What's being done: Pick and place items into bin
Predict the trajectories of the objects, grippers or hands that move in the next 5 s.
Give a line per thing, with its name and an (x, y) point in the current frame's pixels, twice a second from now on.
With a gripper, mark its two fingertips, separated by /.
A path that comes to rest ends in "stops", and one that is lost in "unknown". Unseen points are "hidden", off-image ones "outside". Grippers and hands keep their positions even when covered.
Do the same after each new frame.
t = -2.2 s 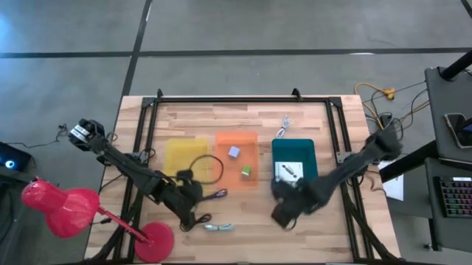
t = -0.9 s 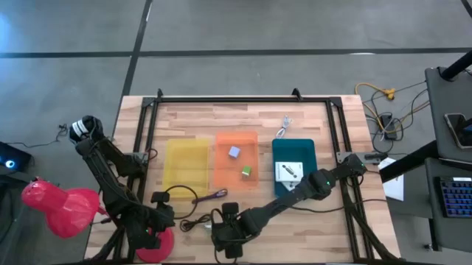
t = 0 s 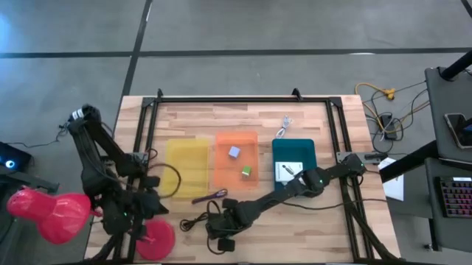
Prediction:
light blue bundled cable: hidden (198, 196) hidden (197, 183) stops
black bundled cable: (195, 222) (195, 222) (195, 222) (195, 222) (195, 222) (195, 222) (192, 215) (187, 195) (184, 176) stops
robot's left gripper: (167, 214)/(167, 214) (174, 216)/(174, 216) (174, 211)/(174, 211) (175, 212)/(175, 212) (178, 217)/(178, 217) stops
robot's right gripper: (222, 229)/(222, 228) (202, 203)/(203, 202) (187, 171)/(193, 167) (214, 217)/(215, 204) (202, 223)/(202, 212) (204, 226)/(202, 216) (206, 217)/(206, 216) (192, 185)/(193, 184) (188, 189)/(193, 181) (210, 214)/(211, 204) (214, 206)/(214, 196)

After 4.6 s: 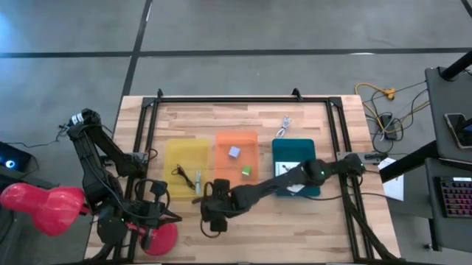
purple bundled cable: (211, 196) (211, 196) (211, 196) (211, 196) (211, 196) (211, 196) (211, 196) (211, 196) (210, 201) (209, 212) (209, 211)
robot's left gripper: (181, 219)/(181, 219) (181, 219)/(181, 219) (181, 219)/(181, 219) (185, 218)/(185, 218) (198, 221)/(198, 221) (198, 213)/(198, 213) (195, 195)/(195, 195) (190, 193)/(190, 193) stops
robot's right gripper: (211, 211)/(212, 201) (213, 206)/(214, 196) (211, 206)/(212, 196) (214, 187)/(215, 179) (220, 179)/(223, 170) (223, 208)/(225, 199) (219, 206)/(219, 206) (215, 198)/(215, 198) (215, 197)/(215, 196) (213, 211)/(213, 210) (207, 220)/(210, 210)

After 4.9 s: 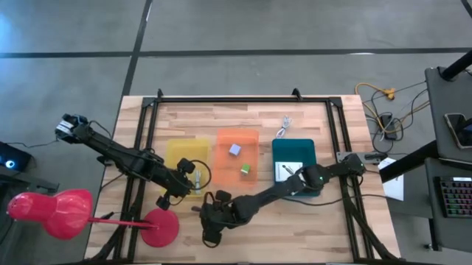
purple bundled cable: (209, 211) (209, 212) (208, 213) (196, 187) (186, 173) (182, 177) stops
robot's left gripper: (190, 193)/(190, 193) (190, 192)/(190, 192) (190, 192)/(190, 192) (187, 184)/(187, 184) (182, 168)/(182, 168) (189, 175)/(189, 175) (196, 177)/(196, 177) (206, 142)/(206, 142) (199, 123)/(199, 123) stops
robot's right gripper: (207, 221)/(209, 213) (206, 223)/(209, 213) (214, 214)/(214, 213) (192, 192)/(193, 192) (181, 163)/(185, 161) (221, 186)/(229, 178) (274, 156)/(282, 154) (294, 124)/(303, 127) (277, 126)/(285, 127) (279, 127)/(288, 128) (281, 122)/(282, 123)

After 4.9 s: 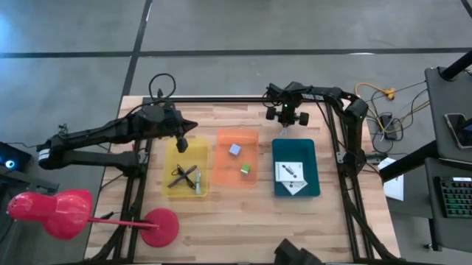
white bundled cable: (285, 125) (256, 114) (227, 102) (223, 106) (223, 108) (225, 109) (226, 109) (220, 111) (196, 133) (184, 160) (189, 165)
robot's left gripper: (196, 122)/(196, 122) (194, 112)/(194, 112) (206, 116)/(207, 120) (219, 112)/(218, 115) (219, 112)/(219, 114) (219, 110)/(221, 114) (224, 111)/(226, 117) (226, 115)/(226, 115) (195, 134)/(195, 134) (186, 168)/(186, 168) (185, 166)/(189, 168)
robot's right gripper: (284, 126)/(285, 126) (254, 84)/(254, 84) (224, 97)/(224, 97) (219, 104)/(219, 104) (220, 106)/(220, 106) (223, 107)/(223, 107) (223, 107)/(223, 107) (221, 112)/(222, 111) (229, 118)/(234, 116) (228, 119)/(233, 118) (230, 129)/(235, 126)

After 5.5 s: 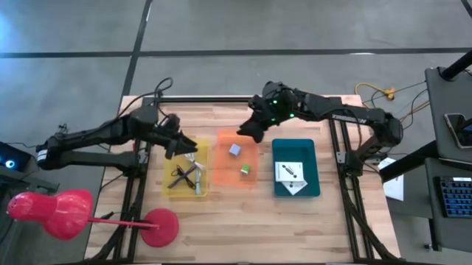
robot's left gripper: (196, 144)/(196, 148) (190, 142)/(184, 149) (187, 157)/(183, 163) (184, 166)/(179, 169) (181, 171)/(175, 174) stops
robot's right gripper: (235, 133)/(237, 129) (271, 142)/(268, 136) (287, 144)/(285, 139) (290, 156)/(288, 151) (302, 166)/(298, 160) (306, 175)/(302, 168) stops

